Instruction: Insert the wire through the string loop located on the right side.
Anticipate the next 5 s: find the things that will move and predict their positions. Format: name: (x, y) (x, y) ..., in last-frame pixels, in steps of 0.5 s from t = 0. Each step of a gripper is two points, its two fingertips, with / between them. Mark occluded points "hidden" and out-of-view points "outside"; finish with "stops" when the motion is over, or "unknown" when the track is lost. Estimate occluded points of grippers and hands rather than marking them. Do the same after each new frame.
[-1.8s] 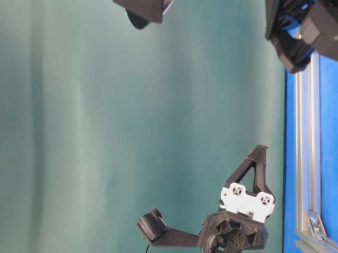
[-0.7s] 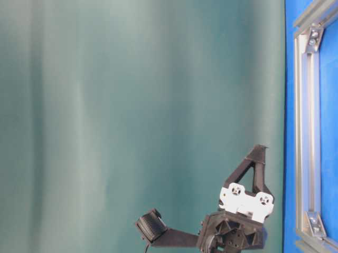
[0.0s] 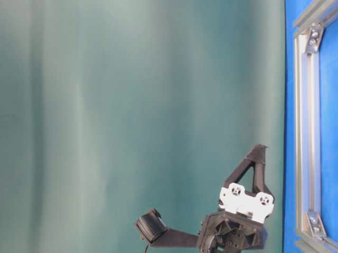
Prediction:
robot's left gripper: (261, 149)/(262, 148) (260, 147)/(261, 146) (260, 146)/(261, 145) (260, 146)/(260, 145) (259, 146)/(260, 145) (260, 146)/(260, 145) (260, 146)/(260, 145) (258, 145)/(259, 144) (258, 144)/(259, 143) (282, 130)/(283, 130) (323, 144)/(325, 146)
robot's right gripper: outside outside outside outside outside outside outside outside (313, 7)/(312, 9) stops

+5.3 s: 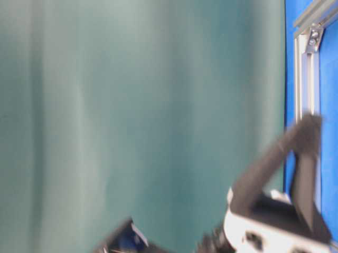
robot's left gripper: (301, 120)/(303, 121) outside outside (288, 8)/outside outside outside outside outside outside outside outside
robot's right gripper: (313, 8)/(312, 9) (313, 7)/(312, 9) (313, 7)/(312, 9) (313, 7)/(312, 9) (313, 7)/(312, 9) (313, 7)/(312, 9) (313, 7)/(312, 9) (313, 6)/(313, 8) outside/(312, 25) outside/(308, 25) outside/(309, 25)

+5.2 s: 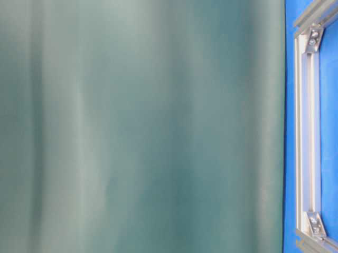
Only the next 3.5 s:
robot's right gripper: outside/(309, 25) outside/(306, 25) outside/(305, 25) outside/(299, 23) outside/(243, 15) stops

